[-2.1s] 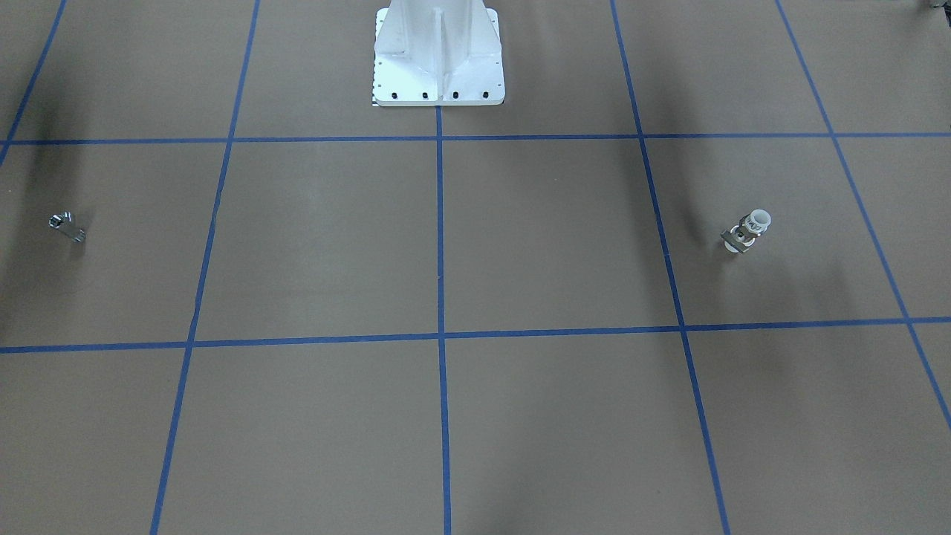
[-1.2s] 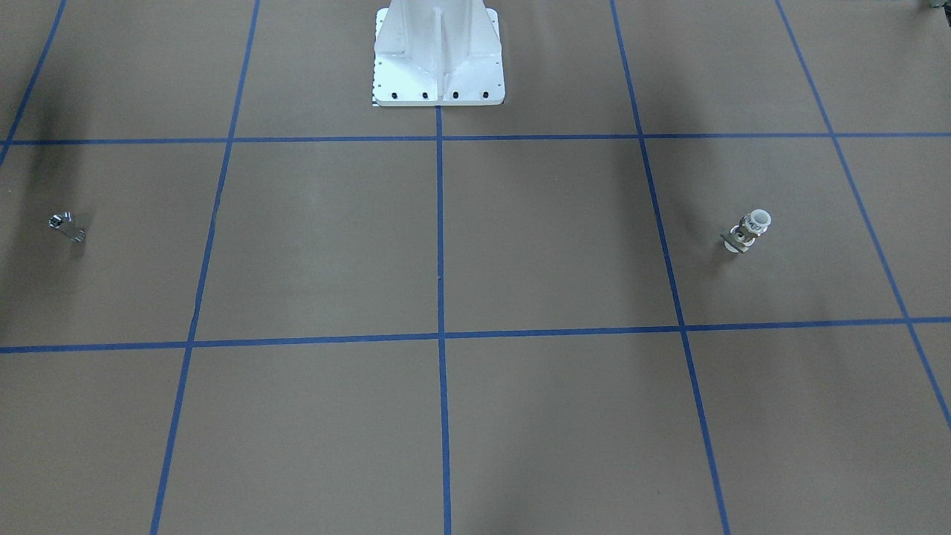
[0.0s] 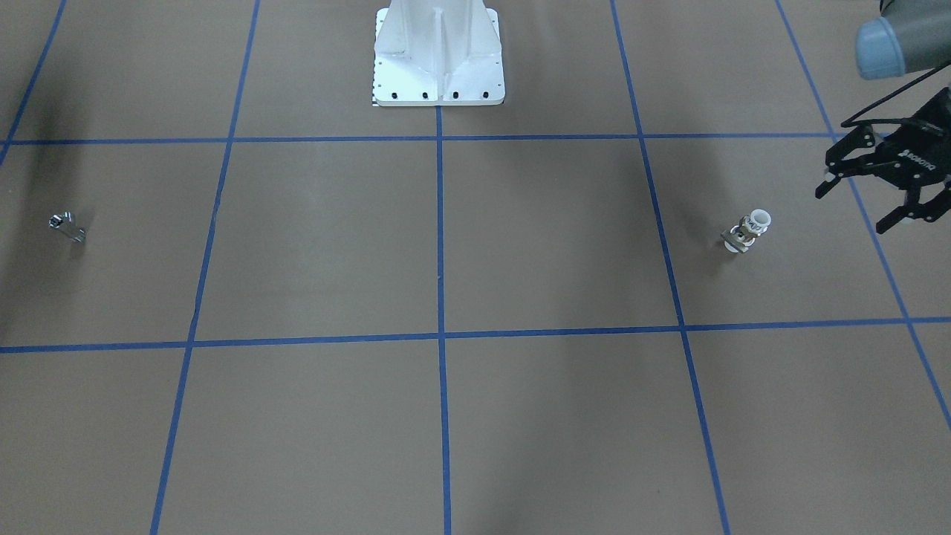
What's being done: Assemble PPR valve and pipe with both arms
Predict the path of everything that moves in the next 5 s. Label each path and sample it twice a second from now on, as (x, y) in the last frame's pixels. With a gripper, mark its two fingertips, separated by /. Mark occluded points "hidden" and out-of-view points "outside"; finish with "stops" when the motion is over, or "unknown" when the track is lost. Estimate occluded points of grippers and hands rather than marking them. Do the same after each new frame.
white PPR valve: (746, 232) (746, 232) (746, 232) (746, 232) (746, 232) (740, 227) (733, 222) (671, 221) (580, 222) (488, 223) (448, 228)
robot's left gripper: (877, 230)/(819, 198) (813, 230)/(762, 202) (789, 231)/(740, 206) (780, 235)/(733, 210) (770, 242)/(724, 217) (762, 244)/(727, 225) (747, 235)/(724, 222) (711, 237)/(686, 227) (610, 234)/(584, 229) (495, 216)/(469, 214) (448, 230)/(422, 231)

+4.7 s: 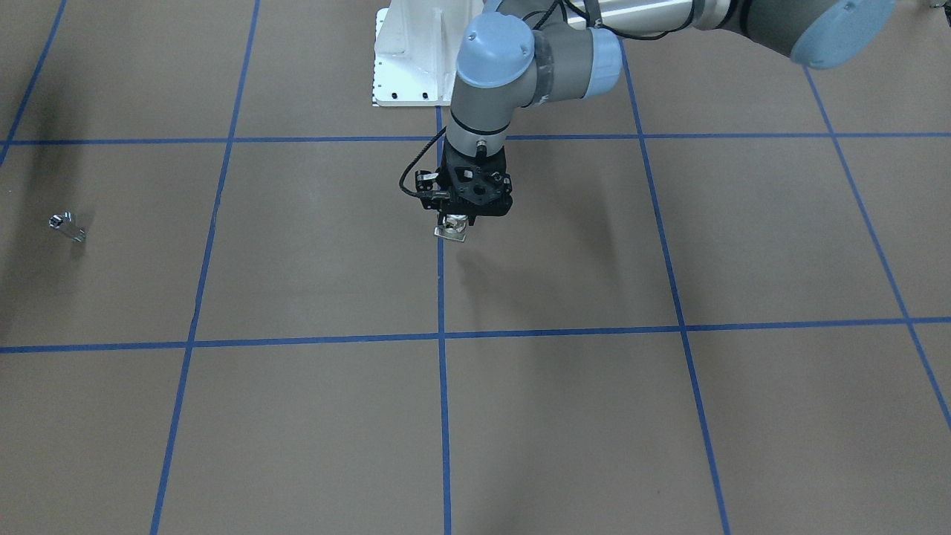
white PPR valve: (453, 223) (444, 231) (435, 238) stops
robot's left gripper: (470, 223)/(443, 222) (447, 234)/(421, 235) (451, 240)/(425, 241) (453, 241)/(427, 242) (462, 236)/(412, 233) (505, 216)/(447, 207) (679, 212)/(620, 187) (811, 222)/(744, 199) (874, 221)/(802, 203) stops
robot's right gripper: outside outside outside outside outside outside outside outside (51, 215)/outside (82, 225)/(30, 228) (87, 227)/(44, 229)

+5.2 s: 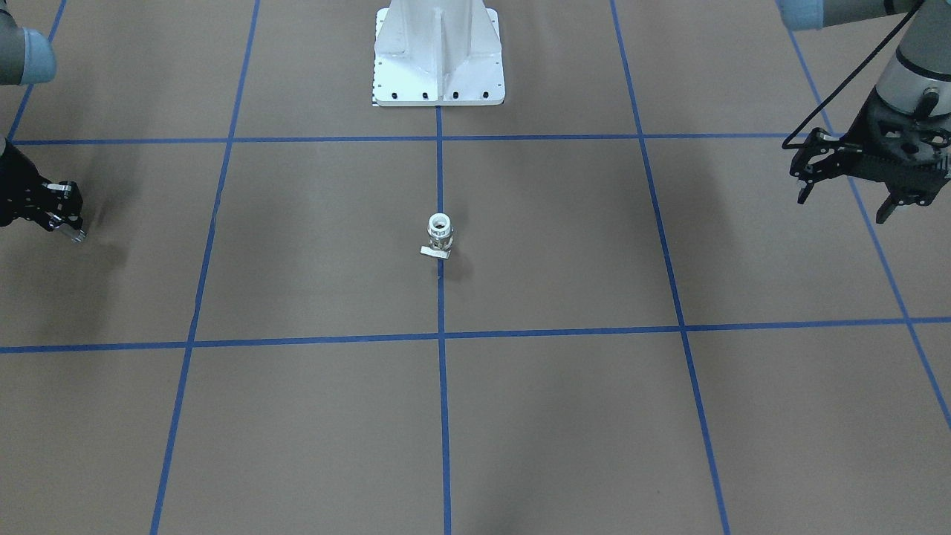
small chrome pipe fitting: (67, 227) (99, 235) (130, 243) (217, 232) (341, 208) (379, 210) (416, 212) (440, 212) stops
robot's left gripper: (875, 219)/(803, 202) (875, 218)/(803, 201) (902, 198)/(835, 179) outside/(936, 156) outside/(948, 154) stops
robot's right gripper: (84, 228)/(53, 229) (84, 227)/(68, 229) (118, 240)/(102, 242) (233, 238)/(216, 237) (364, 205)/(347, 201) (445, 211)/(428, 206) (455, 218)/(439, 212) stops

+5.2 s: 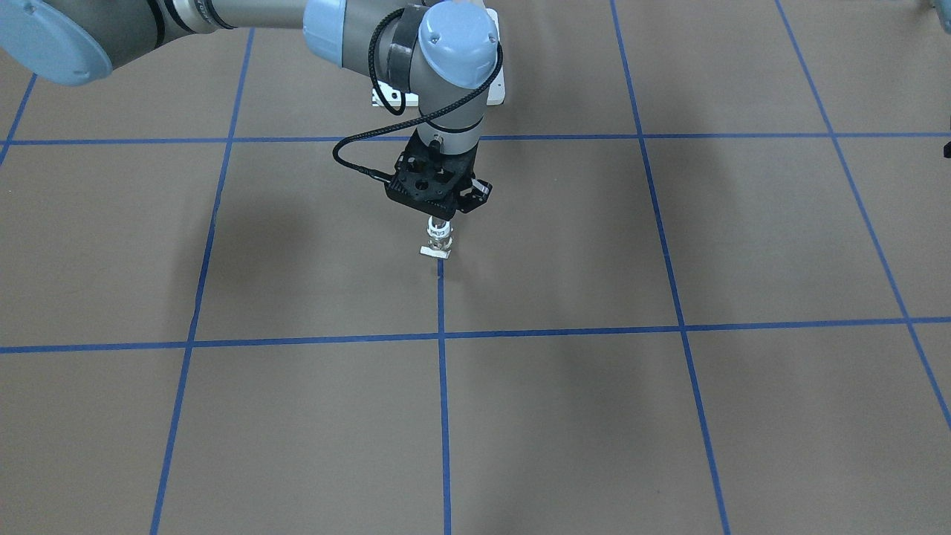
robot's left gripper: outside/(948, 154) outside/(948, 154) outside/(948, 154) outside/(948, 154) outside/(948, 154) outside/(948, 154) outside/(948, 154) outside/(948, 154) outside/(947, 153) outside/(950, 157) outside
robot's right gripper: (450, 218)/(434, 212) (447, 218)/(432, 213) (448, 218)/(433, 213) (448, 219)/(433, 214) (448, 219)/(433, 213) (450, 219)/(432, 213) (459, 221)/(423, 208) (461, 221)/(422, 207) (446, 232)/(388, 214) (278, 278)/(209, 266) (8, 289)/outside

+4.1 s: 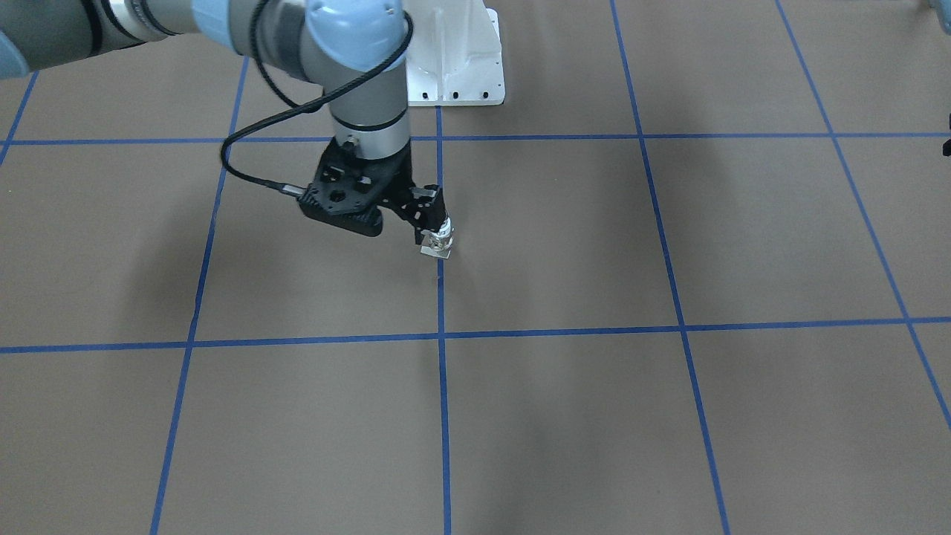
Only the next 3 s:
robot's left gripper: outside/(947, 152) outside outside stops
robot's right gripper: (417, 242)/(357, 224) (207, 290)/(133, 281) outside outside outside stops

